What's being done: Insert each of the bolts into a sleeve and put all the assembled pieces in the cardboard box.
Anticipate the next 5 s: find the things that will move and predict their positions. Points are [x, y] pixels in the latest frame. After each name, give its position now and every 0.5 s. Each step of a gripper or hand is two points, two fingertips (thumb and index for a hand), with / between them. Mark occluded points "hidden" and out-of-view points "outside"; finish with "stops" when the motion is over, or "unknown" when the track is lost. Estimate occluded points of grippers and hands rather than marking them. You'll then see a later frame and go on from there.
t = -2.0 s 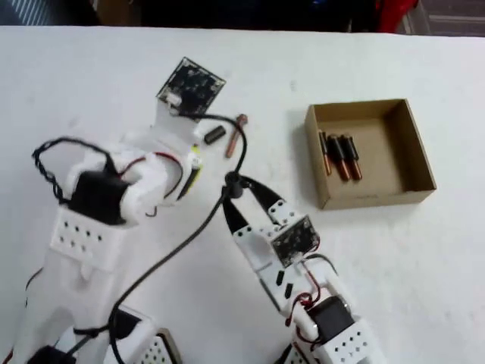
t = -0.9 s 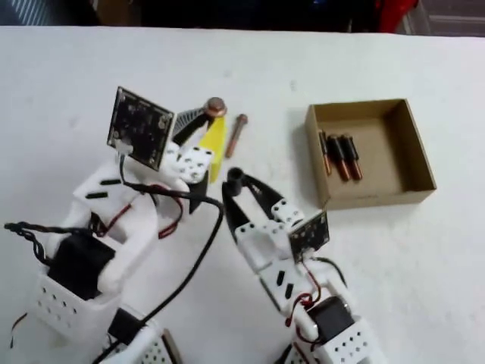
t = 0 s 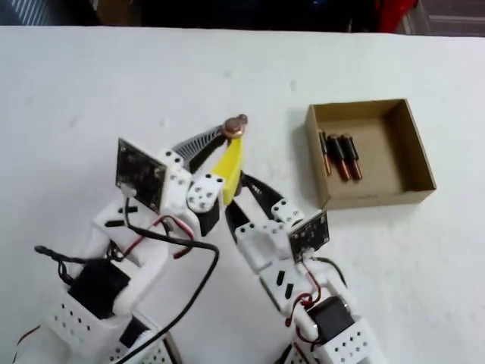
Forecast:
copper bolt: [233, 135] [233, 139] [234, 138] [235, 146] [236, 156] [237, 166] [235, 178] [234, 185] stops
left gripper: [225, 127]/[239, 136] [225, 131]/[239, 139] [226, 131]/[241, 139] [227, 138]/[242, 146] [228, 148]/[243, 155] [229, 157]/[245, 164] [226, 158]/[256, 167] [220, 148]/[248, 158] [209, 129]/[239, 141] [184, 119]/[208, 126] [150, 143]/[156, 144]

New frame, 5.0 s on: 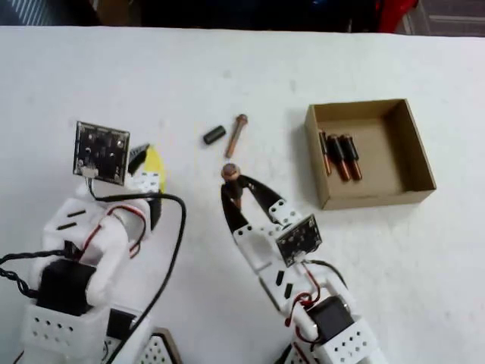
copper bolt: [234, 185] [256, 179] [279, 174] [301, 168] [334, 128] hidden hidden hidden hidden [363, 155] [363, 155]
black sleeve: [233, 187] [256, 180] [278, 174] [301, 168] [335, 128] hidden hidden hidden hidden [361, 146] hidden
left gripper: [148, 145]/[153, 146] [141, 161]/[146, 162] [134, 177]/[139, 177] [127, 193]/[133, 193] [129, 202]/[134, 202] [130, 206]/[136, 208] stops
right gripper: [224, 187]/[241, 178] [246, 180]/[264, 173] [268, 173]/[287, 168] [290, 166]/[310, 162] [325, 133]/[344, 130] [356, 129]/[372, 129] [358, 140]/[374, 141] [355, 145]/[373, 144] [354, 133]/[377, 133] [353, 107]/[379, 108] [351, 77]/[382, 77]

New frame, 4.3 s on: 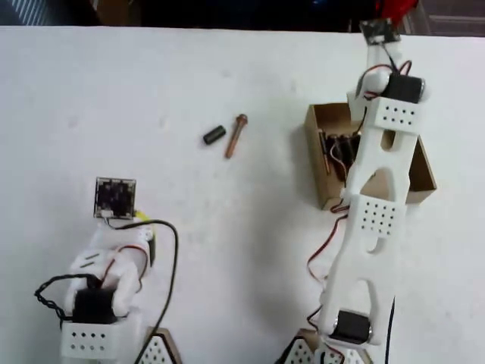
right gripper: [353, 119]/[377, 120] [352, 89]/[381, 89] [350, 59]/[384, 59] [342, 40]/[378, 40] [305, 66]/[336, 63] [268, 92]/[295, 86] [236, 114]/[259, 106] [225, 121]/[248, 112] [220, 122]/[243, 114] [217, 121]/[240, 114] [214, 121]/[236, 114]

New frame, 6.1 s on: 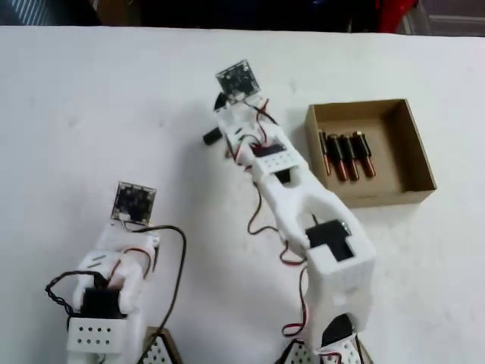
black sleeve: [214, 135] [214, 135] [214, 135] [214, 135] [214, 135] [215, 137] [216, 141] [213, 142] [210, 144] stops
right gripper: [221, 94]/[241, 92] [219, 101]/[238, 98] [219, 111]/[237, 107] [218, 114]/[236, 112] [217, 117]/[236, 109] [220, 123]/[239, 107] [222, 127]/[241, 109] [220, 121]/[238, 102] [219, 115]/[235, 95] [218, 122]/[236, 104] [227, 124]/[245, 106]
human hand: outside [277, 362]/[289, 347] [279, 362]/[291, 354] [279, 362]/[290, 356] [281, 362]/[293, 359] outside outside outside outside outside outside

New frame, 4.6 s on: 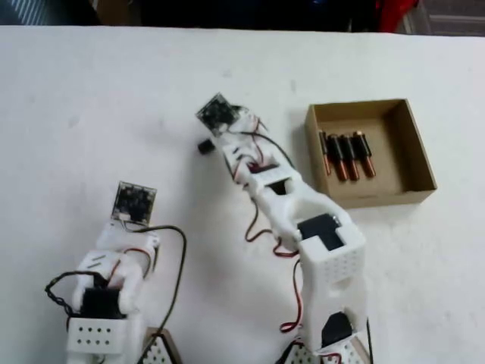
copper bolt: hidden [237, 136] [238, 137] [240, 138] [241, 139] [241, 149] [240, 155] stops
left gripper: [140, 220]/[145, 221] [140, 220]/[145, 221] [140, 220]/[145, 221] [140, 220]/[145, 221] [140, 220]/[145, 221] [140, 220]/[145, 221] [140, 220]/[145, 222] [140, 221]/[145, 223] [137, 215]/[143, 217] [135, 207]/[140, 209] [132, 199]/[138, 201]
right gripper: [218, 124]/[236, 106] [229, 124]/[247, 105] [233, 120]/[250, 107] [236, 116]/[252, 109] [239, 117]/[252, 113] [237, 125]/[250, 117] [233, 130]/[246, 121] [229, 132]/[242, 123] [245, 150]/[258, 142] [267, 171]/[280, 165] [288, 193]/[301, 188]

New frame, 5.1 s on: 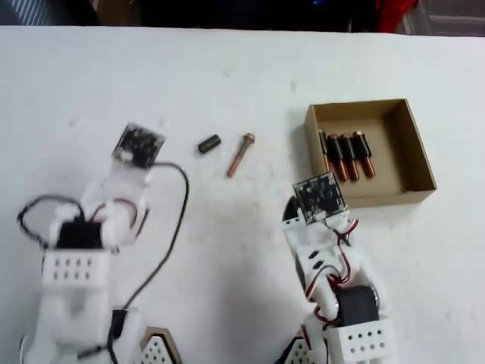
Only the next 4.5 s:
black sleeve: [209, 144] [209, 144] [209, 144] [209, 144] [209, 144] [209, 144] [214, 150] stops
left gripper: [132, 197]/[137, 199] [148, 168]/[153, 170] [165, 136]/[170, 138] [182, 131]/[187, 135] [181, 134]/[189, 140] [186, 136]/[195, 146] [189, 136]/[196, 150] [185, 132]/[190, 145] [169, 129]/[175, 138] [153, 130]/[160, 137]

